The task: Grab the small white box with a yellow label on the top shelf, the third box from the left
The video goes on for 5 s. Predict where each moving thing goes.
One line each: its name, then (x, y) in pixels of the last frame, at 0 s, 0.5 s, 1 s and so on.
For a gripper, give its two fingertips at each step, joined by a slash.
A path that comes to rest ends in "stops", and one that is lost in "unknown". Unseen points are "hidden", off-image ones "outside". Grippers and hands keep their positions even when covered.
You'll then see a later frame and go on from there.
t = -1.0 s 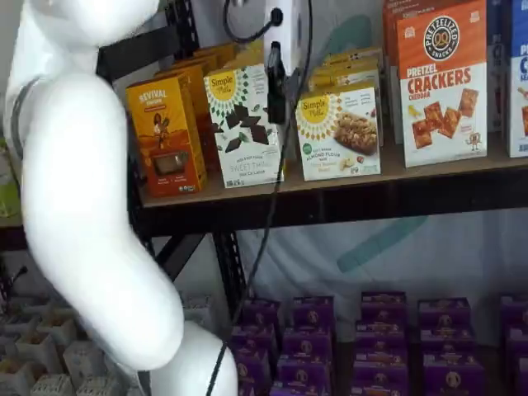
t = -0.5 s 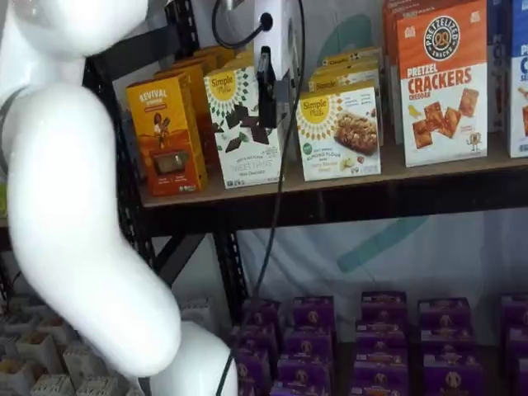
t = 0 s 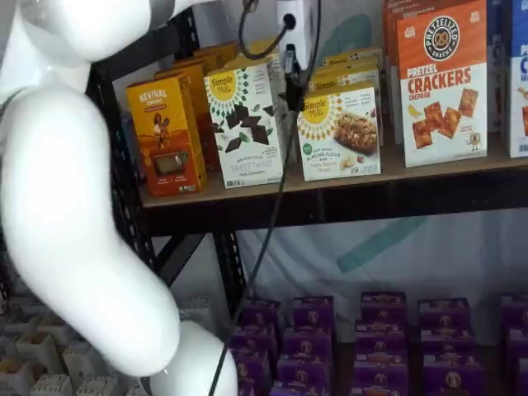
white and yellow almond flour bar box: (338, 134) (338, 134) (338, 134) (338, 134) (338, 134) (337, 134) (334, 133) (331, 133) (326, 135) (311, 146) (297, 157)
gripper: (297, 109)/(306, 73) (323, 114)/(328, 84) (327, 127)/(333, 103) (329, 131)/(334, 110) (330, 130)/(334, 115) (330, 129)/(333, 117) (330, 130)/(333, 119) (327, 128)/(329, 119) (321, 127)/(324, 118) (306, 130)/(309, 120) (287, 151)/(291, 141)

